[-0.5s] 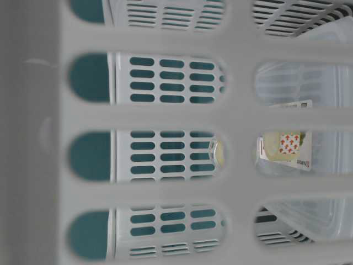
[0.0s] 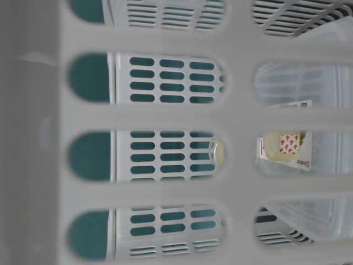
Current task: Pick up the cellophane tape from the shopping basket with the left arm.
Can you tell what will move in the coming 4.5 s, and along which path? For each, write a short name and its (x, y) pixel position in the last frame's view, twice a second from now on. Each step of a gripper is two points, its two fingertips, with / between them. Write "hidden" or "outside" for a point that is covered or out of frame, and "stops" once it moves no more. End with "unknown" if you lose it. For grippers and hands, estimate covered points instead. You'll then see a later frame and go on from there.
yellowish cellophane tape roll: (281, 145) (281, 145) (281, 145) (281, 145) (281, 145) (281, 145) (285, 146) (216, 145) hidden hidden
black robot gripper: outside outside outside (154, 146)/(149, 137) (241, 139)/(223, 133) (296, 137)/(274, 134) (310, 138)/(294, 138) (237, 136)/(226, 138) outside outside

